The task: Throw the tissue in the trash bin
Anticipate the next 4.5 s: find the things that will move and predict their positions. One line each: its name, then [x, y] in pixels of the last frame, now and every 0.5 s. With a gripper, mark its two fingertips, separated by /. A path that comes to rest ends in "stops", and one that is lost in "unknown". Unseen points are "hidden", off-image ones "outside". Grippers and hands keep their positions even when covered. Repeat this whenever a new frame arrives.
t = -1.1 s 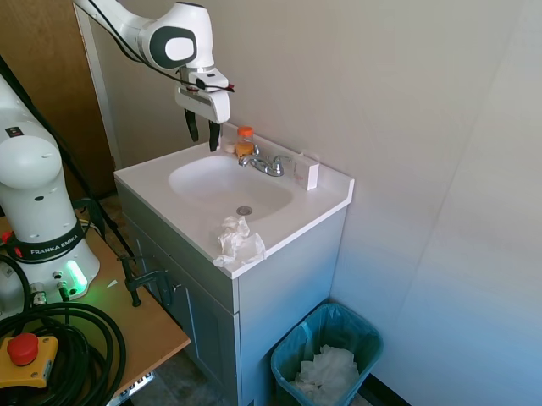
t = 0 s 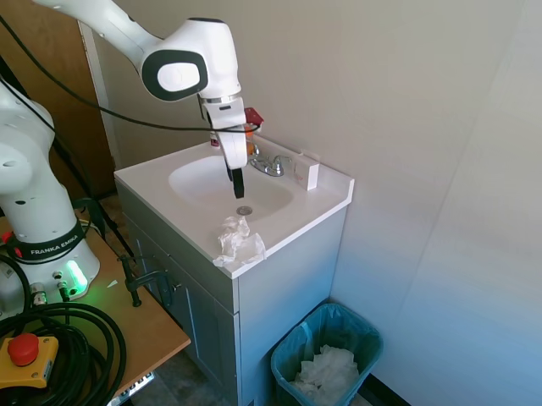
crumpled white tissue: [239, 244] [239, 244] [239, 242] [242, 238] [244, 235] [268, 227] [312, 261] [328, 275] [327, 298] [324, 320]
robot gripper: [232, 182]/[240, 198] [235, 216]/[240, 234] [235, 229]/[238, 245] [238, 235]/[239, 238] [241, 228]/[242, 232] [266, 218]/[267, 221] [312, 250]/[313, 254] [327, 266]/[329, 269] [327, 278]/[331, 284] [323, 277]/[331, 293]

